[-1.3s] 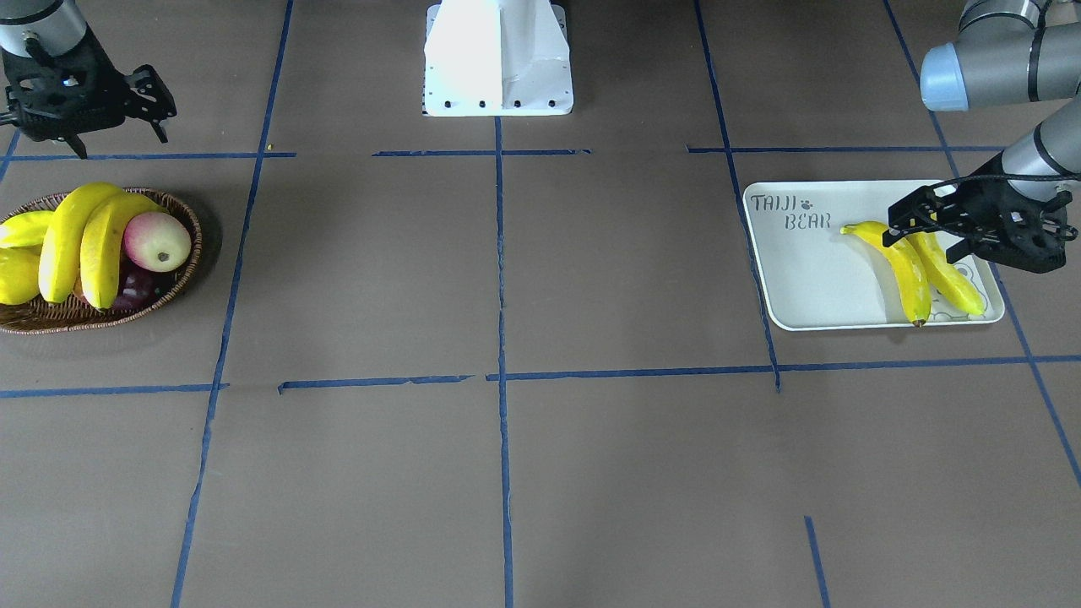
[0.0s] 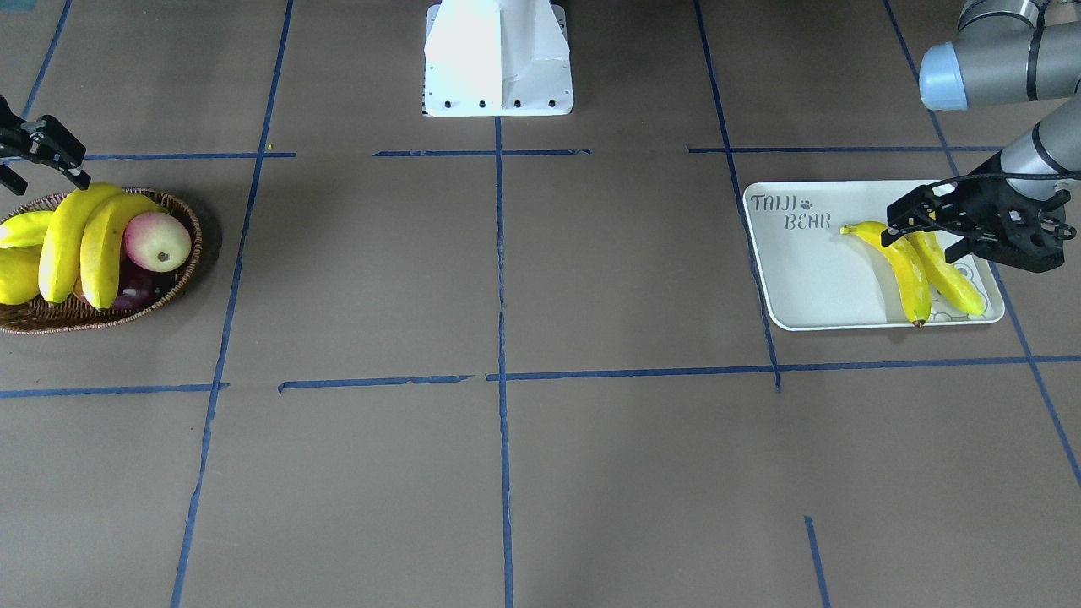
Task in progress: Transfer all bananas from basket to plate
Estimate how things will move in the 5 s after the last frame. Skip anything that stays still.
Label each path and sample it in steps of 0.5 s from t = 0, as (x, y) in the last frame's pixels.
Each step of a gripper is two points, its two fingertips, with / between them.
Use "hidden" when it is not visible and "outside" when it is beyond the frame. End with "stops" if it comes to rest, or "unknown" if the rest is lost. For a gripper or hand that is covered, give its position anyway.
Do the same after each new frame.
yellow banana: (69, 236) (64, 238) (58, 240) (53, 241) (60, 243) (79, 238) (106, 230) (136, 221) (262, 215) (388, 209) (513, 203)
robot's left gripper: (942, 259)/(883, 243) (942, 257)/(883, 241) (942, 256)/(883, 240) (943, 255)/(884, 239) (942, 254)/(883, 238) (941, 254)/(882, 238) (926, 254)/(868, 236) (849, 232)/(792, 223) (779, 203)/(724, 200) (713, 189)/(657, 187) (677, 187)/(621, 183)
robot's right gripper: (86, 185)/(28, 190) (81, 207)/(37, 208) (92, 211)/(52, 212) (96, 214)/(56, 214) (94, 216)/(63, 217) (90, 203)/(65, 207) (100, 183)/(74, 192) (160, 191)/(136, 203) (305, 200)/(282, 211) (450, 192)/(428, 204) (535, 169)/(512, 181)

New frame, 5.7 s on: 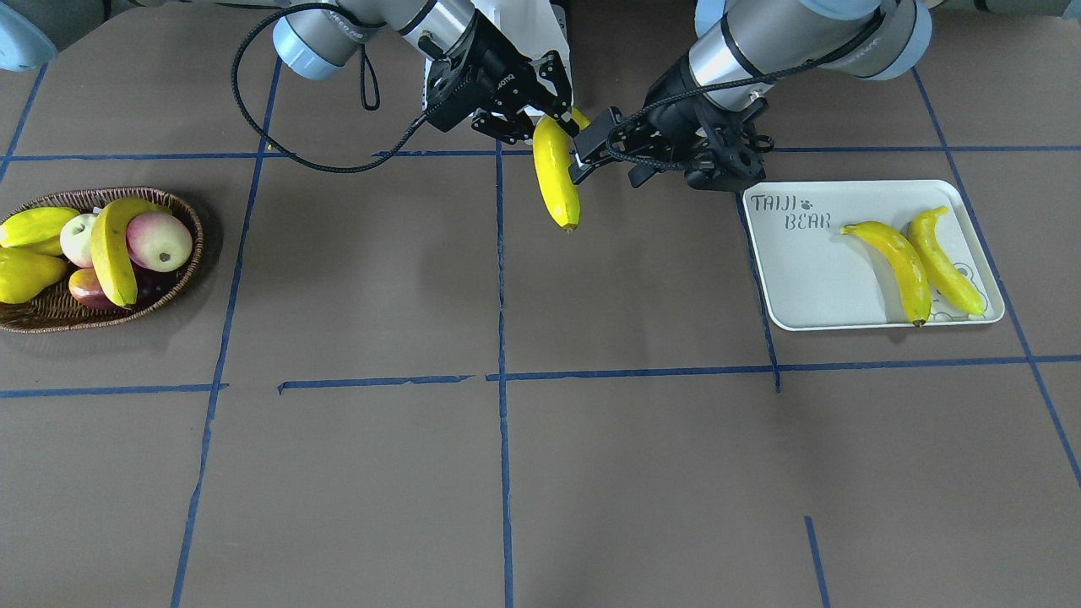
yellow banana: (556, 169) (559, 167) (563, 165) (566, 163) (593, 172) (659, 198) (732, 222) (807, 245) (883, 268) (861, 276) (838, 280)
robot's left gripper: (627, 183)/(572, 179) (593, 175)/(537, 172) (575, 174)/(531, 172) (562, 177)/(541, 176) (574, 184)/(553, 183) (645, 217)/(626, 220) (765, 251)/(747, 255) (850, 276)/(830, 279) (887, 278)/(865, 281) (926, 276)/(871, 278) (922, 270)/(865, 268)
robot's right gripper: (578, 134)/(556, 148) (582, 127)/(561, 141) (582, 125)/(561, 140) (586, 122)/(553, 143) (574, 119)/(522, 150) (497, 140)/(443, 159) (420, 176)/(363, 188) (365, 195)/(308, 204) (345, 197)/(287, 206) (343, 197)/(285, 207) (288, 190)/(227, 203)

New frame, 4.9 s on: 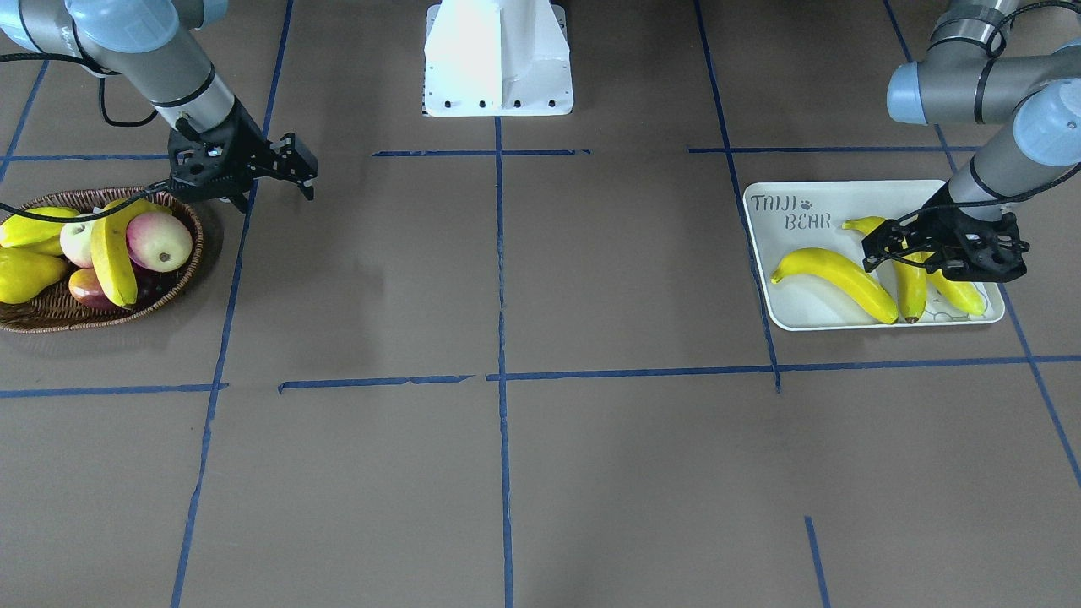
yellow banana: (115, 247) (115, 247) (114, 249) (112, 253) (111, 258) (110, 265) (92, 256) (152, 251) (223, 247) (303, 242) (396, 236)
robot's left gripper: (923, 271)/(866, 269) (920, 270)/(864, 268) (921, 270)/(864, 268) (921, 270)/(865, 268) (922, 269)/(865, 267) (923, 267)/(866, 265) (923, 267)/(866, 264) (920, 267)/(863, 265) (907, 267)/(851, 264) (868, 263)/(814, 261) (754, 250)/(700, 246)
robot's right gripper: (311, 195)/(251, 207) (205, 178)/(142, 195) (153, 183)/(92, 201) (128, 206)/(87, 217) (133, 224)/(97, 233) (131, 230)/(100, 238) (101, 221)/(75, 229) (105, 214)/(79, 222) (178, 210)/(155, 223) (317, 205)/(295, 220) (404, 191)/(385, 209)

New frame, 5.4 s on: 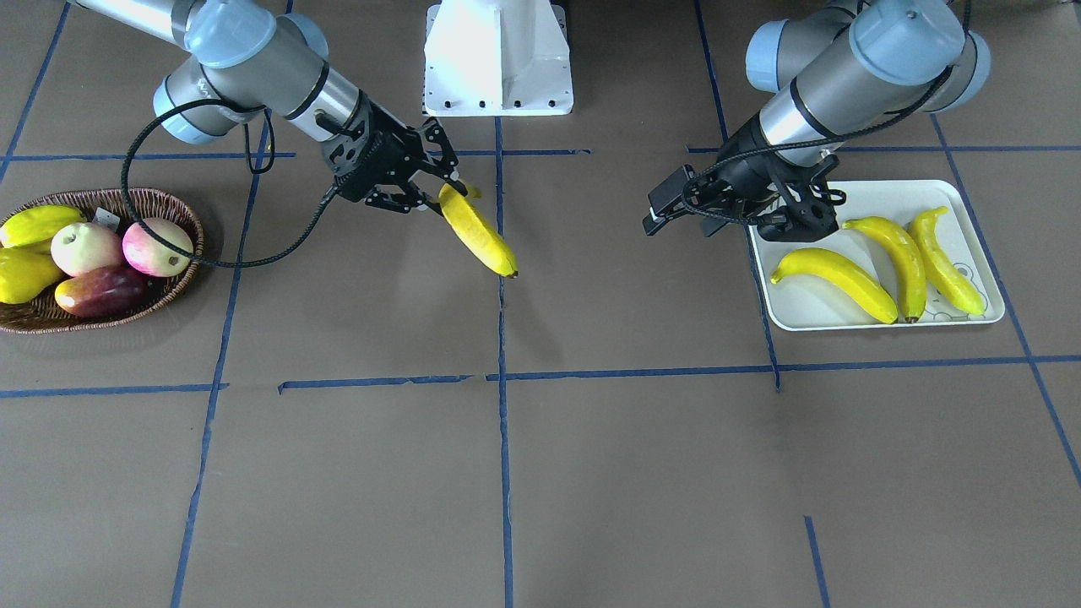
yellow banana: (476, 230) (513, 218) (549, 205) (566, 203) (570, 203) (571, 203) (595, 214) (652, 235) (744, 256) (792, 257) (798, 242)
robot's left gripper: (700, 233)/(647, 231) (651, 230)/(603, 231) (611, 222)/(563, 222) (577, 218)/(534, 219) (558, 222)/(540, 222) (560, 224)/(542, 224) (571, 230)/(553, 230) (643, 258)/(626, 259) (744, 278)/(726, 276) (802, 267)/(784, 260) (813, 246)/(795, 238)
robot's right gripper: (467, 192)/(448, 209) (525, 175)/(506, 189) (554, 164)/(534, 177) (567, 161)/(547, 174) (568, 160)/(548, 174) (572, 153)/(537, 177) (543, 157)/(493, 188) (462, 204)/(407, 223) (388, 222)/(331, 240) (352, 225)/(294, 244) (351, 225)/(293, 243)

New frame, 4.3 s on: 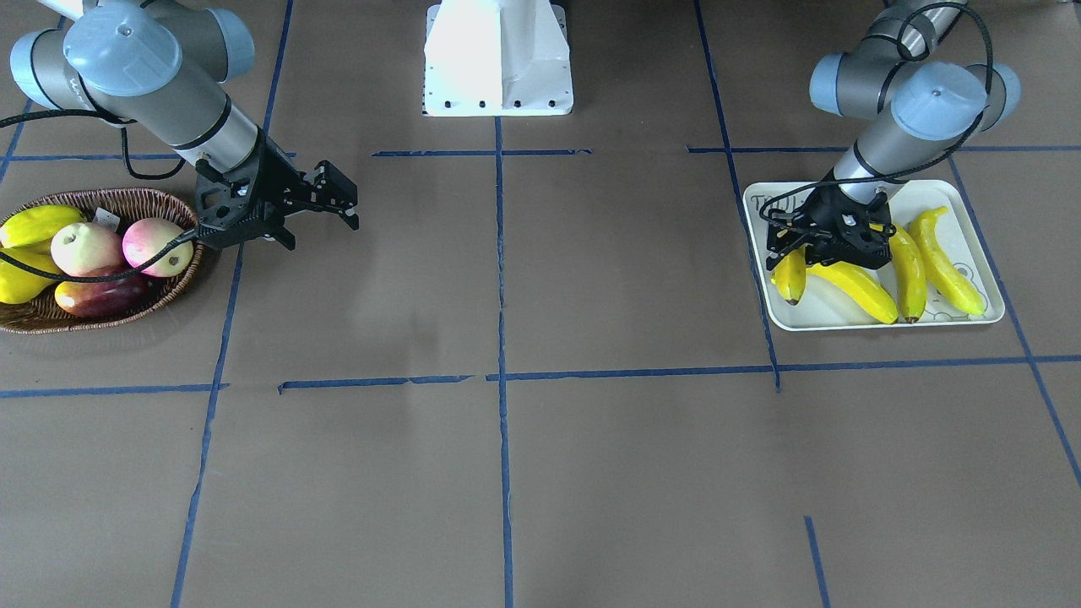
yellow banana: (790, 262) (796, 247) (801, 233) (805, 221) stops
robot's left gripper: (785, 274)/(766, 268) (813, 252)/(796, 245) (802, 233)/(786, 225) (799, 226)/(783, 217) (802, 228)/(786, 218) (804, 230)/(784, 219) (812, 233)/(776, 211) (860, 246)/(812, 221) (998, 271)/(943, 246) outside/(1060, 223) outside/(1079, 207)
robot's right gripper: (356, 224)/(299, 243) (351, 225)/(293, 244) (351, 224)/(293, 243) (351, 224)/(293, 243) (350, 224)/(292, 242) (352, 223)/(294, 242) (352, 223)/(294, 241) (309, 231)/(250, 250) (182, 237)/(119, 263) (43, 232)/outside outside

